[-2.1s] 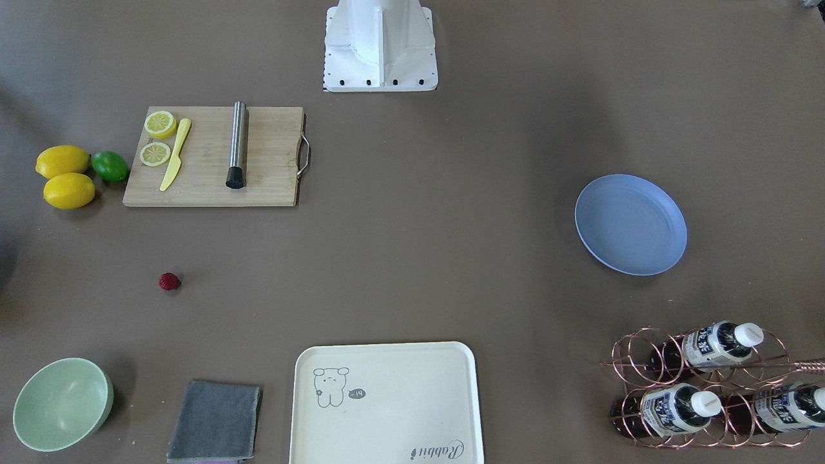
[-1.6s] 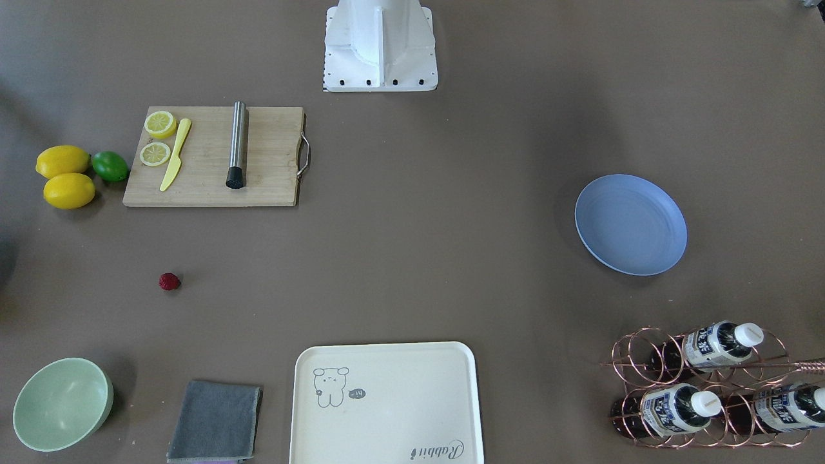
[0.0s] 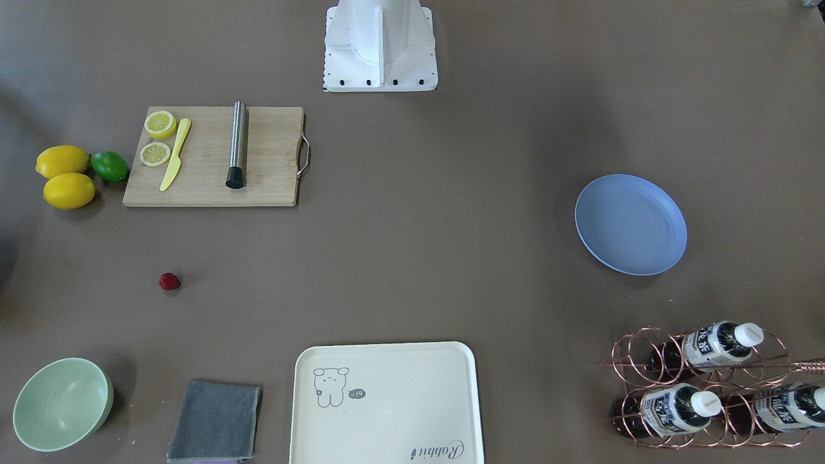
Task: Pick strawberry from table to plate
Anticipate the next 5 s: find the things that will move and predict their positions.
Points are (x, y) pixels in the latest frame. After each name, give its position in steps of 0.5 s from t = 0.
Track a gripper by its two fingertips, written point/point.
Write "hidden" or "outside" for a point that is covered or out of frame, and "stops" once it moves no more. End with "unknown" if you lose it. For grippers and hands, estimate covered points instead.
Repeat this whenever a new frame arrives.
robot's left gripper: outside outside outside outside outside outside outside outside outside outside/(791, 186) (803, 221)/(750, 205)

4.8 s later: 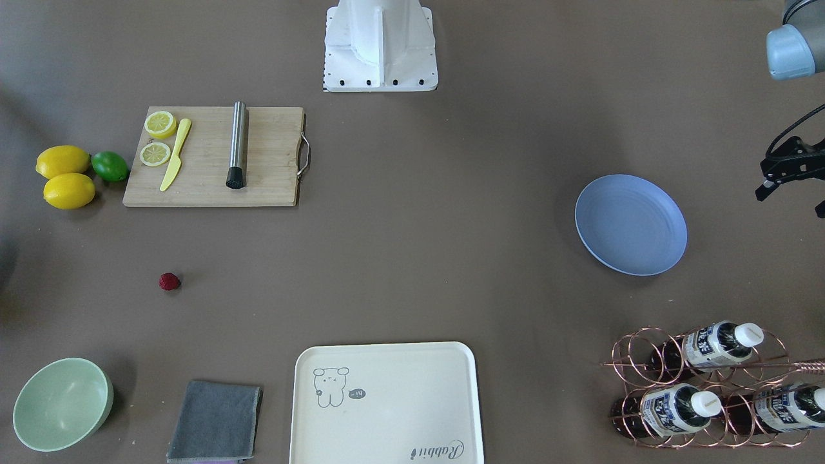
blue plate: (630, 224) (630, 224) (630, 224) (630, 224) (630, 224) (630, 224) (621, 223) (574, 219) (528, 216) (480, 210) (426, 197)
robot's left gripper: (816, 213)/(761, 198) (788, 230)/(740, 216) (763, 232)/(719, 220) (718, 228)/(677, 217) (702, 226)/(664, 216) (700, 228)/(663, 218) (679, 230)/(667, 227) (660, 222)/(659, 221) (639, 212)/(638, 211) (526, 212)/(525, 212) (431, 182)/(429, 182)

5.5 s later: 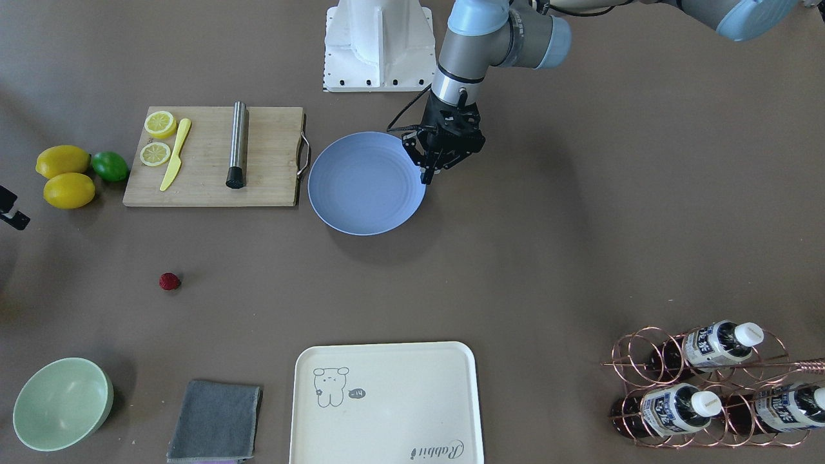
red strawberry: (169, 281) (169, 281) (169, 281) (169, 281) (169, 281) (167, 282) (164, 283) (169, 276) (209, 238) (287, 208) (366, 178)
robot's left gripper: (426, 182)/(425, 182) (430, 183)/(428, 183) (434, 185)/(433, 185) (444, 180)/(417, 177) (455, 174)/(412, 167) (456, 174)/(413, 167) (455, 173)/(412, 166) (473, 184)/(428, 176) (553, 216)/(503, 209) (629, 232)/(573, 231) (712, 234)/(657, 239)
robot's right gripper: (21, 225)/outside (98, 249)/(51, 247) (137, 251)/(90, 249) (163, 257)/(115, 256) (177, 271)/(130, 269) (187, 277)/(142, 275) (177, 282)/(158, 281) (170, 280)/(156, 279) (216, 238)/(201, 238) (327, 196)/(313, 197) (388, 169)/(374, 170)

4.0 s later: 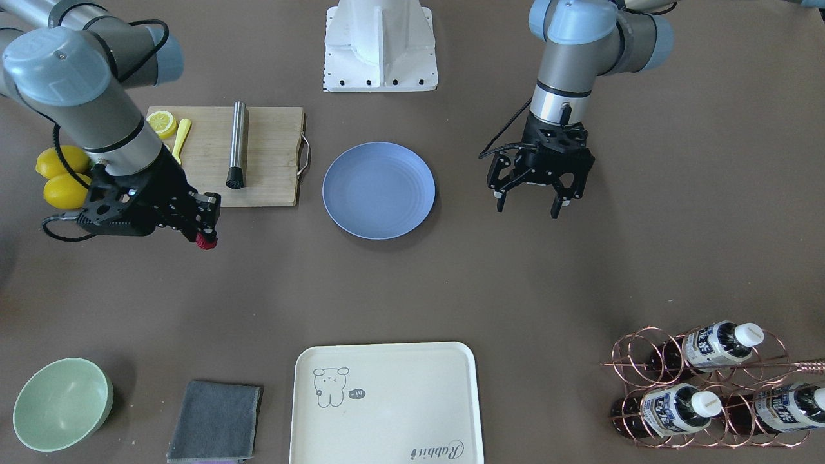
red strawberry: (205, 240) (283, 210) (362, 180) (381, 178) (378, 187) stops
robot's left gripper: (549, 215)/(500, 209) (626, 231)/(570, 229) (708, 235)/(653, 240) (771, 205)/(717, 208) (806, 178)/(756, 179) (812, 174)/(763, 174) (816, 173)/(766, 174) outside/(776, 173) outside outside outside
robot's right gripper: (211, 241)/(196, 240) (322, 199)/(307, 199) (387, 168)/(373, 170) (394, 190)/(382, 192) (383, 201)/(370, 203) (384, 192)/(371, 194) (391, 189)/(365, 193) (352, 180)/(303, 188) (165, 211)/(107, 218) outside outside

